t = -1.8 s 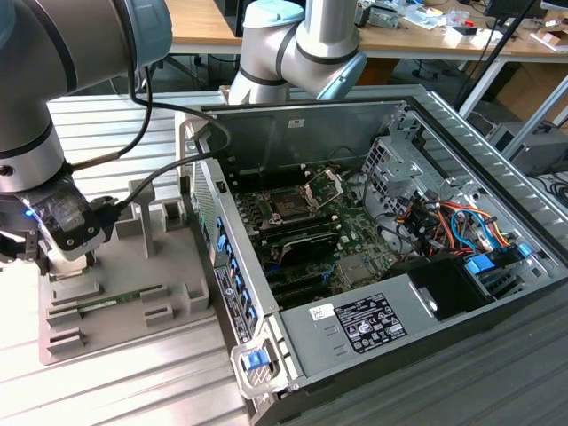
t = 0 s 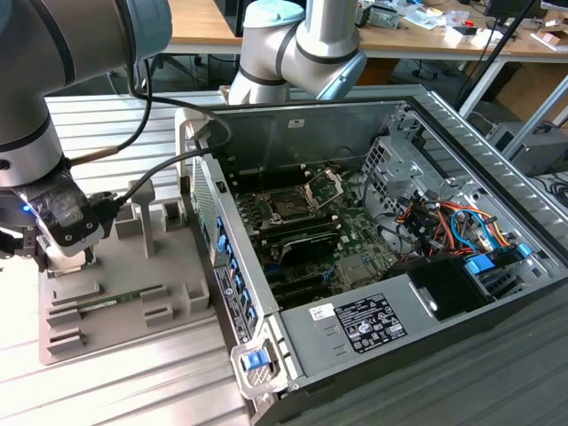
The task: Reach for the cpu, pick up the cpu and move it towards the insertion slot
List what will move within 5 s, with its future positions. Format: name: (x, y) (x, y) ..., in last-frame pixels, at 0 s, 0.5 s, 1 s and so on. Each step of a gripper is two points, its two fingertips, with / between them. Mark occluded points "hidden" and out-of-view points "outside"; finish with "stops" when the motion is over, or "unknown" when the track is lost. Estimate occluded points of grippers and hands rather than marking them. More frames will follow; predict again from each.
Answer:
square silver CPU chip: (66, 261) (65, 260) (65, 259) (65, 258) (64, 257) (64, 256) (63, 254) (63, 253) stops

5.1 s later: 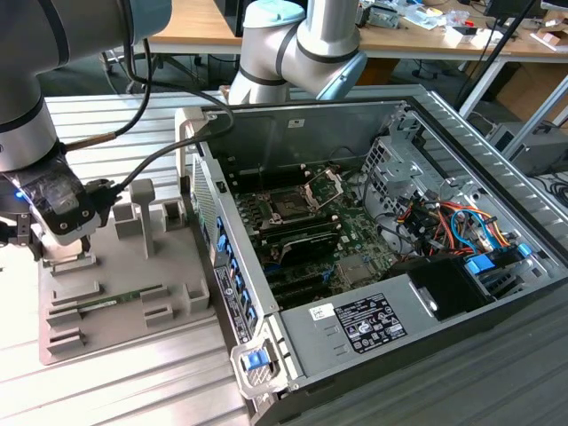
square silver CPU chip: (61, 249) (61, 248) (60, 247) (60, 246) (59, 245) (59, 243) (59, 242) stops
gripper: (82, 241)/(42, 250) (82, 240)/(41, 249) (82, 239)/(41, 248) (81, 238)/(40, 247) (81, 237)/(40, 245) (81, 235)/(39, 244) (80, 234)/(39, 243) (80, 233)/(38, 241) stops

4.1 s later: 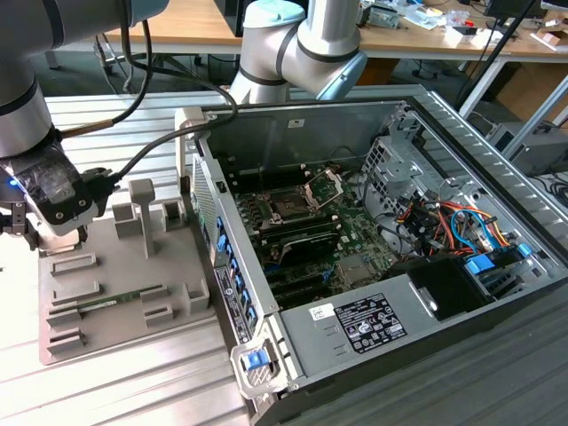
square silver CPU chip: (58, 241) (57, 239) (57, 238) (57, 236) (57, 235) (56, 234) (56, 232) (55, 231) (55, 230) stops
gripper: (80, 231)/(38, 240) (79, 230)/(37, 238) (79, 229)/(37, 237) (79, 228)/(36, 236) (78, 226)/(36, 235) (78, 225)/(35, 233) (77, 224)/(35, 232) (77, 222)/(34, 231) stops

